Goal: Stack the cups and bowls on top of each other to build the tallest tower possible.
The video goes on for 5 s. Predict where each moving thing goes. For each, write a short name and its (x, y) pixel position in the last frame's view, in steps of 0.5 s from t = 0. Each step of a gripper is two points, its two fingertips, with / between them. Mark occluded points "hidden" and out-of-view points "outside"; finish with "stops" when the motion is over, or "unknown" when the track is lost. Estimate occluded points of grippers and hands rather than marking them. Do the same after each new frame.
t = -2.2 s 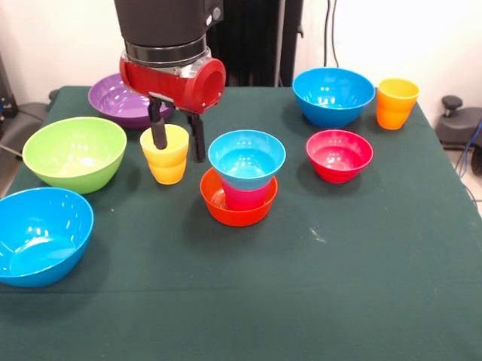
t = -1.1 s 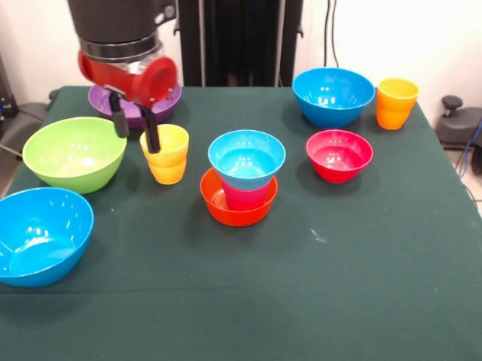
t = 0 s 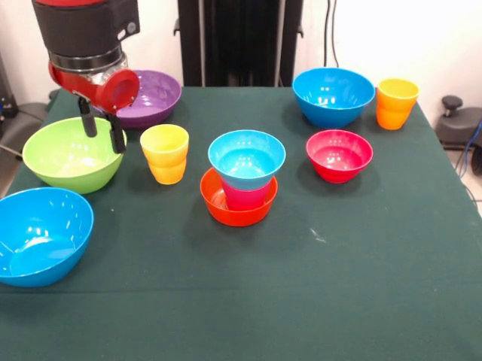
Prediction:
gripper: (121, 152)/(100, 140) (129, 164)/(108, 153) (135, 167)/(114, 156) (130, 169)/(110, 158) (124, 173)/(102, 162) (123, 172)/(101, 161) (119, 166)/(119, 166) (120, 165)/(120, 165) (127, 163)/(123, 161) (139, 166)/(118, 157) (151, 166)/(129, 158)

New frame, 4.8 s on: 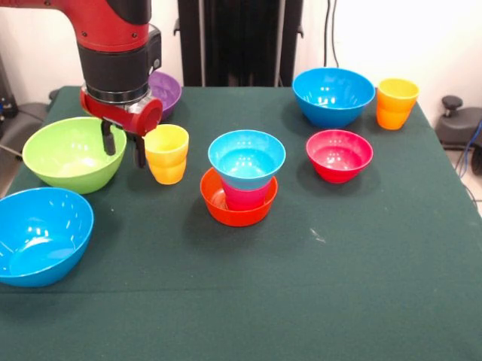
green bowl: (75, 154) (74, 153) (64, 143) (51, 144) (28, 154) (22, 157) stops
gripper: (140, 166)/(118, 157) (152, 166)/(130, 158) (150, 167)/(129, 159) (139, 162)/(118, 153) (133, 156)/(113, 147) (129, 144)/(109, 135) (117, 131)/(97, 120) (110, 123)/(90, 112) (117, 134)/(96, 126) (133, 132)/(110, 128) (150, 90)/(125, 87)

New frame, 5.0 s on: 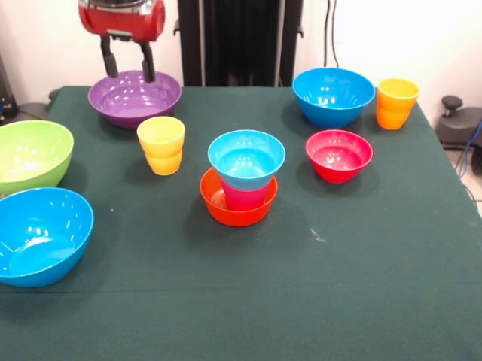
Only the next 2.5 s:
gripper: (150, 84)/(124, 81) (160, 90)/(132, 87) (193, 126)/(166, 125) (194, 125)/(166, 125) (179, 116)/(152, 114) (163, 121)/(136, 121)

